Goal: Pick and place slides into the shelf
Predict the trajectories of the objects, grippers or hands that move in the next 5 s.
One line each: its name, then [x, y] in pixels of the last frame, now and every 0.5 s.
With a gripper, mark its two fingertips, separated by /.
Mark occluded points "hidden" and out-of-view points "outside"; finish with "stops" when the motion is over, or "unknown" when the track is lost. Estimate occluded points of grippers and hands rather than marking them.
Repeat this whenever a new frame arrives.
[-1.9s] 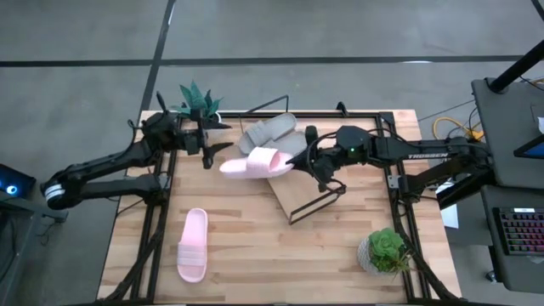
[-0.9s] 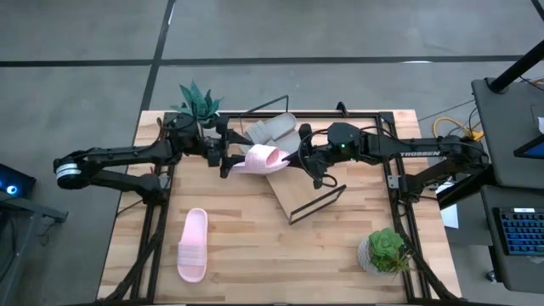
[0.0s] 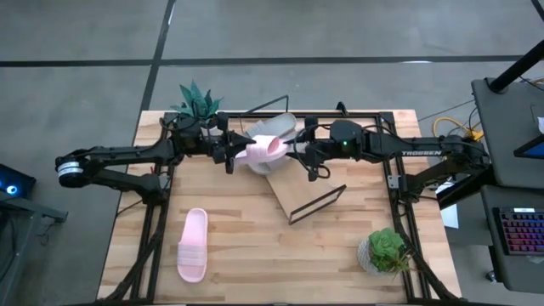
pink slide sandal: [262, 150] [261, 144] [280, 148] [293, 159] [301, 169] [300, 168] [296, 173] [294, 176] [292, 180] stops
robot's left gripper: [255, 141]/[255, 141] [259, 132]/[259, 132] [276, 139]/[276, 139] [291, 155]/[291, 155] [299, 161]/[299, 161] [299, 161]/[299, 161] [297, 156]/[297, 164] [296, 155]/[296, 169] [294, 158]/[292, 172] [296, 169]/[291, 182] [300, 181]/[293, 189]
robot's right gripper: [284, 153]/[283, 145] [301, 122]/[304, 111] [320, 101]/[326, 91] [328, 93]/[336, 83] stops

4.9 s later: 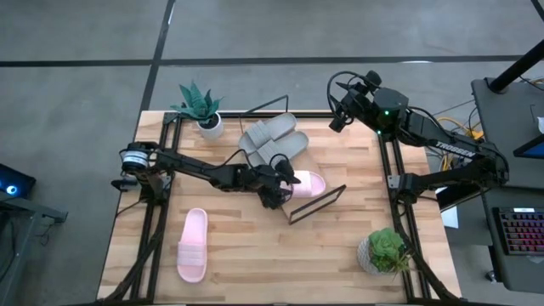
pink slide sandal: [291, 184] [291, 184] [292, 184] [297, 182] [295, 178] [296, 175] stops
robot's left gripper: [300, 181]/[293, 191] [298, 179]/[295, 184] [297, 179]/[296, 181] [301, 177]/[301, 177] [299, 172]/[299, 172] [298, 165]/[298, 165] [300, 162]/[300, 162] [301, 161]/[301, 161] [302, 158]/[301, 162] [301, 159]/[298, 167] [300, 160]/[297, 168]

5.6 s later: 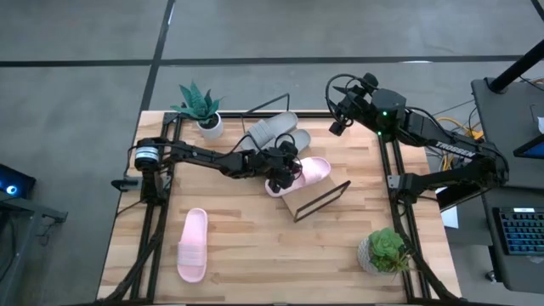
robot's left gripper: [301, 165]/[300, 168] [300, 162]/[300, 162] [291, 157]/[291, 157] [263, 179]/[263, 179] [244, 199]/[243, 205] [214, 223]/[215, 232] [198, 233]/[200, 241] [198, 243]/[200, 251] [200, 248]/[201, 255] [198, 249]/[199, 256] [196, 254]/[197, 260]

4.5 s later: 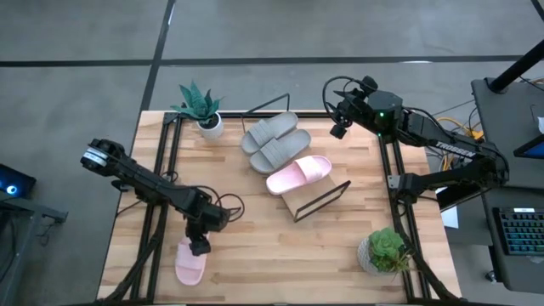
pink slide sandal: [192, 249] [192, 249] [194, 247] [213, 206] [232, 165] [237, 144] [240, 140] [244, 139] [248, 139] [252, 137] [260, 136]
robot's left gripper: [198, 249]/[199, 256] [196, 254]/[197, 260] [201, 257]/[201, 258] [229, 218]/[229, 218] [242, 177]/[242, 177] [246, 153]/[246, 153] [251, 147]/[251, 147] [258, 148]/[258, 148] [259, 150]/[259, 150] [255, 146]/[260, 154] [250, 149]/[254, 157]
robot's right gripper: [327, 102]/[333, 93] [327, 102]/[333, 93] [327, 102]/[333, 93] [327, 102]/[333, 93] [316, 119]/[319, 108] [297, 142]/[297, 131] [285, 146]/[285, 129] [280, 145]/[280, 129] [280, 138]/[280, 136] [284, 132]/[284, 130] [294, 130]/[294, 129]

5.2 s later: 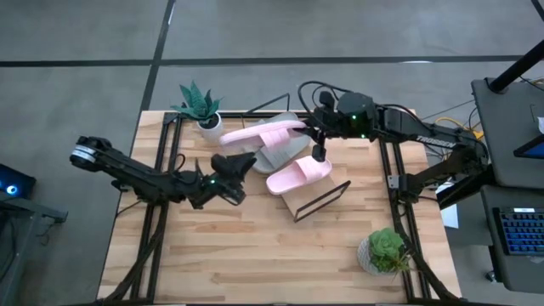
pink slide sandal: [264, 135] [265, 142] [267, 141] [267, 140] [267, 139] [270, 141] [277, 147] [286, 155] [302, 170] [308, 176] [305, 177]
robot's left gripper: [252, 152]/[254, 157] [263, 158]/[261, 157] [270, 153]/[268, 150] [273, 154]/[270, 149] [275, 148]/[274, 146] [275, 145]/[275, 145] [268, 136]/[268, 136] [284, 143]/[284, 143] [301, 156]/[301, 156] [310, 163]/[310, 163] [311, 166]/[311, 166]
robot's right gripper: [294, 128]/[294, 127] [295, 133]/[295, 132] [296, 134]/[297, 133] [297, 133]/[297, 132] [295, 135]/[295, 134] [295, 137]/[296, 130] [307, 121]/[311, 108] [316, 118]/[320, 104] [319, 116]/[323, 103] [326, 115]/[331, 102] [327, 114]/[331, 101]

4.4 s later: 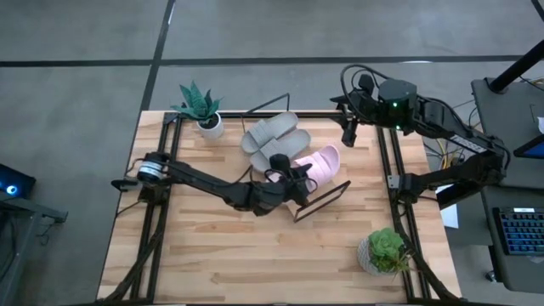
pink slide sandal: [309, 176] [306, 177] [303, 178] [301, 179] [301, 192] [300, 195] [303, 196] [303, 198] [304, 203] stops
robot's left gripper: [309, 162]/[309, 162] [311, 166]/[311, 166] [311, 166]/[311, 166] [303, 168]/[303, 168] [304, 182]/[304, 182] [307, 186]/[307, 186] [309, 185]/[309, 185] [310, 185]/[309, 193] [309, 185]/[308, 198] [303, 182]/[301, 195] [286, 176]/[284, 190]
robot's right gripper: [325, 114]/[329, 102] [327, 114]/[331, 101] [327, 114]/[331, 101] [327, 114]/[331, 101] [327, 113]/[332, 100] [327, 113]/[332, 100] [327, 112]/[332, 100] [327, 112]/[332, 100] [327, 113]/[332, 100] [327, 113]/[332, 100] [337, 113]/[342, 99]

